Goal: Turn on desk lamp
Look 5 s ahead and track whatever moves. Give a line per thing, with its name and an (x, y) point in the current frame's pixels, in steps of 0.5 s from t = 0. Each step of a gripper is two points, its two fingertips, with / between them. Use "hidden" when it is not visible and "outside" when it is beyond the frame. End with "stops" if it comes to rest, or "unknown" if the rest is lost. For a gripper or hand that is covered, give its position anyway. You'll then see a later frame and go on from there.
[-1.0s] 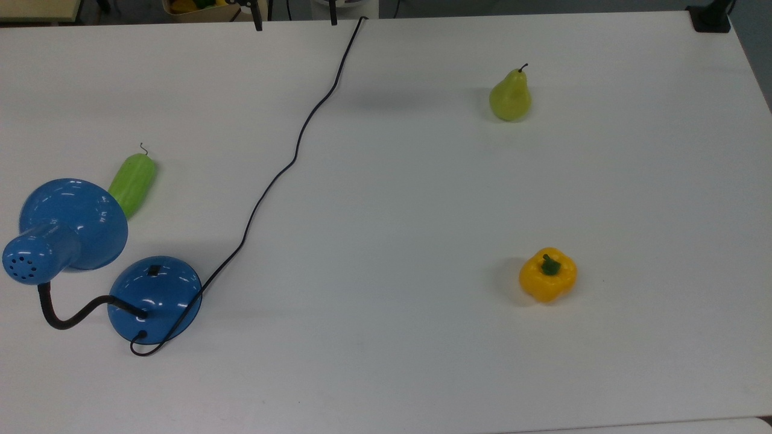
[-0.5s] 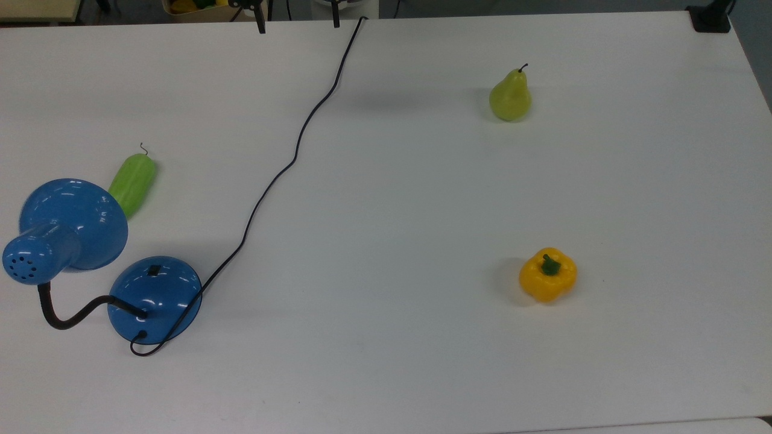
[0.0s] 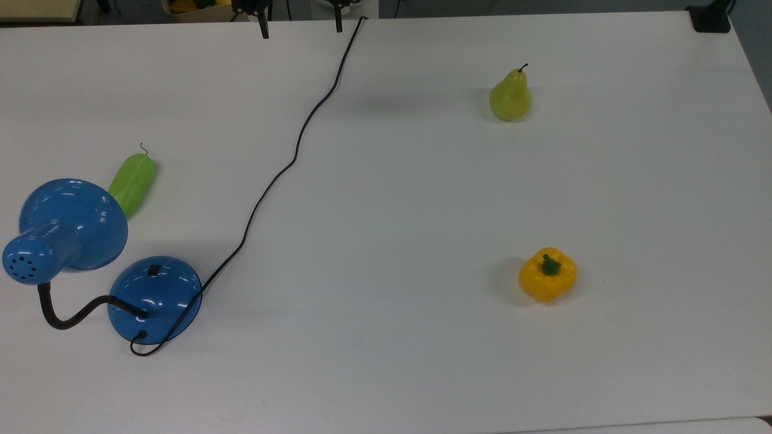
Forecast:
gripper: (268, 35)/(333, 30) (285, 41)/(314, 39) (296, 42)/(299, 42) (252, 55)/(253, 55) (231, 105)/(231, 105) (200, 161)/(201, 161) (181, 218)/(181, 218) (158, 246)/(159, 246) (155, 266)/(155, 266) (154, 274)/(155, 274) (150, 276)/(150, 276)

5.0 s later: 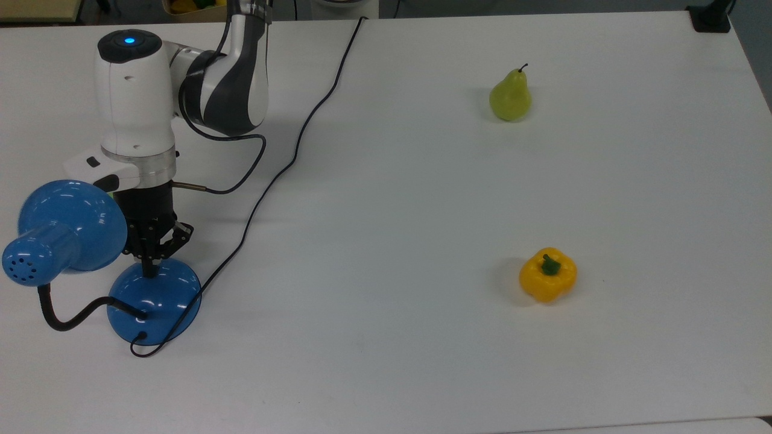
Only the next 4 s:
gripper: (150, 276)/(150, 276) (149, 278)/(150, 278) (141, 274)/(141, 274) (163, 242)/(164, 242) (204, 159)/(220, 160) (196, 34)/(256, 34) outside outside (258, 6)/(326, 3)

